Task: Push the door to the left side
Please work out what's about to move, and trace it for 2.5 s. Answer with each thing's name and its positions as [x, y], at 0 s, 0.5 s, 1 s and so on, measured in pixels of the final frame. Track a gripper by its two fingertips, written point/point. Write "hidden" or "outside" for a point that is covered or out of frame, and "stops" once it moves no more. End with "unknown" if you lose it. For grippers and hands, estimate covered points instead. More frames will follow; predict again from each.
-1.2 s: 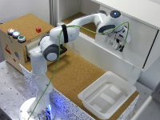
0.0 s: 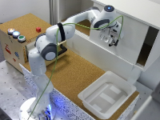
white sliding cabinet door: [117, 33] [115, 32] [113, 31] [111, 30] stops
robot gripper: [116, 46]/[115, 44] [114, 44]/[112, 43] [111, 42]/[109, 41] [108, 41]/[106, 40] [108, 41]/[106, 40] [107, 42]/[104, 40]

